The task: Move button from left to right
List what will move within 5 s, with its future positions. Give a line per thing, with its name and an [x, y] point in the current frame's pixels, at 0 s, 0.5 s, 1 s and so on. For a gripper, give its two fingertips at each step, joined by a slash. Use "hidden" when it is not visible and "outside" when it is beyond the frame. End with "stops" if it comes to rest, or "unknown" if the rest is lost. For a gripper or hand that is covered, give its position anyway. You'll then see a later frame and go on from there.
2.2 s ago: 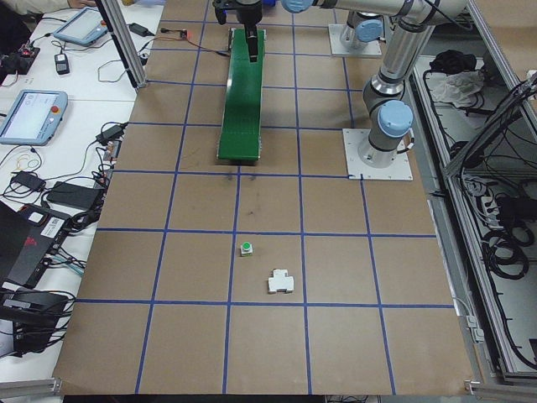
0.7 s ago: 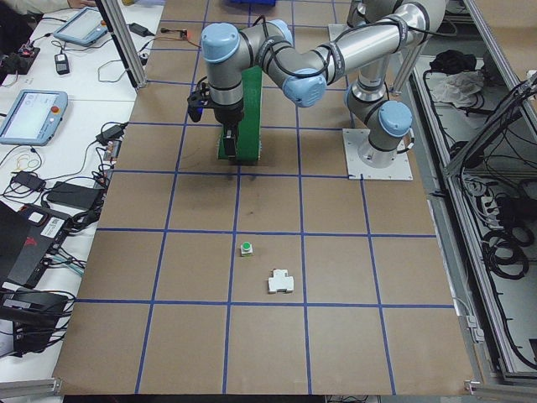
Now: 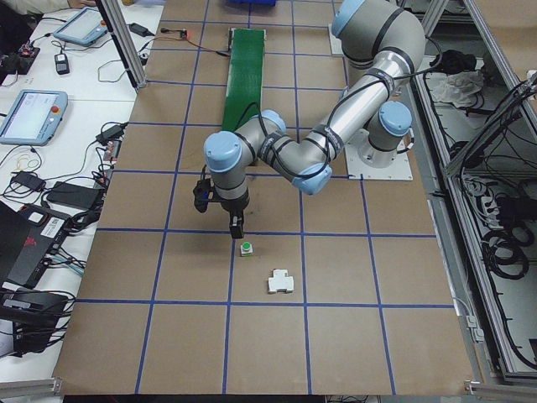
green push button: [246, 249] [246, 249] [246, 249] [246, 250] [246, 251] [246, 252] [244, 242] [228, 185] [222, 151] [227, 146] [232, 142]
robot's left gripper: [240, 234]/[241, 208] [244, 256]/[244, 230] [248, 259]/[248, 234] [249, 261]/[249, 236] [249, 260]/[249, 243] [249, 252]/[249, 252] [250, 245]/[250, 245] [233, 187]/[233, 187] [224, 141]/[224, 141] [240, 141]/[240, 141] [243, 140]/[243, 140]

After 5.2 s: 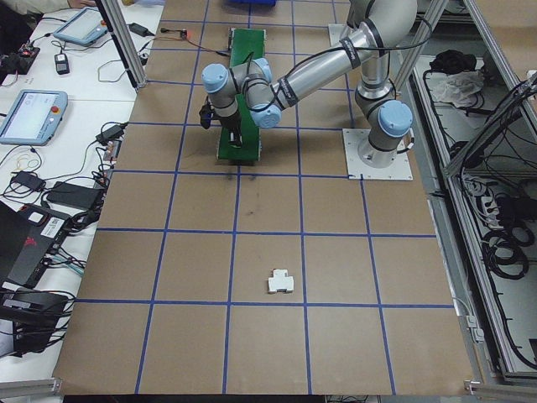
green push button: [235, 139] [235, 132] [236, 125] [236, 117] [237, 105] [238, 95] [239, 85] [240, 75] hidden hidden hidden
robot's left gripper: [239, 144]/[239, 141] [237, 147]/[237, 129] [249, 123]/[247, 105] [253, 95]/[250, 76] [253, 96]/[249, 77] [254, 99]/[251, 81] stops
robot's right gripper: outside outside outside outside [236, 11]/[237, 3] [231, 25]/[233, 19] [232, 38]/[234, 34] [233, 47]/[235, 42] [237, 51]/[239, 47] [239, 57]/[240, 54] [245, 57]/[245, 57]

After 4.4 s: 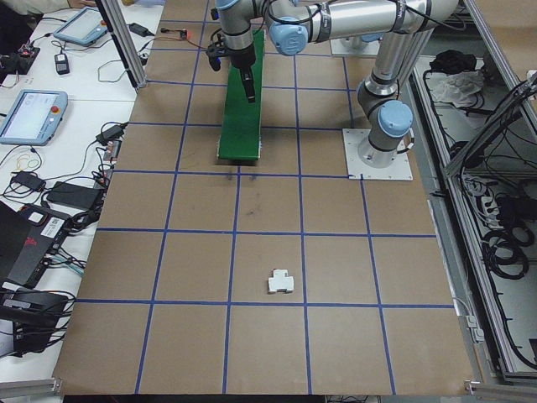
robot's left gripper: [252, 102]/[248, 84] [252, 101]/[248, 84] [251, 102]/[248, 84] [251, 102]/[247, 84] [250, 102]/[247, 84] [250, 102]/[246, 84] [250, 102]/[246, 84] [249, 102]/[246, 84] [242, 101]/[239, 83] [240, 102]/[237, 84] [247, 98]/[239, 81]
robot's right gripper: [238, 56]/[240, 53] [244, 57]/[244, 57] [246, 49]/[246, 49] [239, 11]/[239, 11] outside outside outside outside outside outside outside

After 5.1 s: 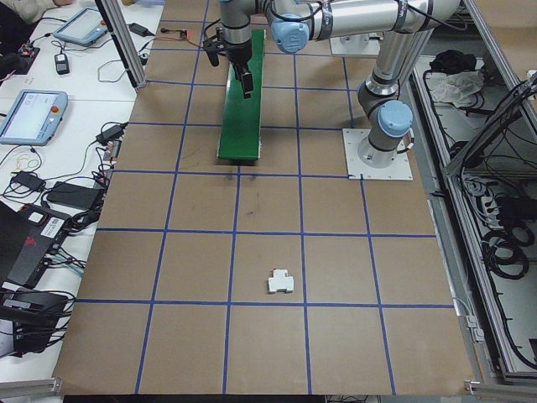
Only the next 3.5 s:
robot's right gripper: outside outside outside outside [242, 5]/outside stops

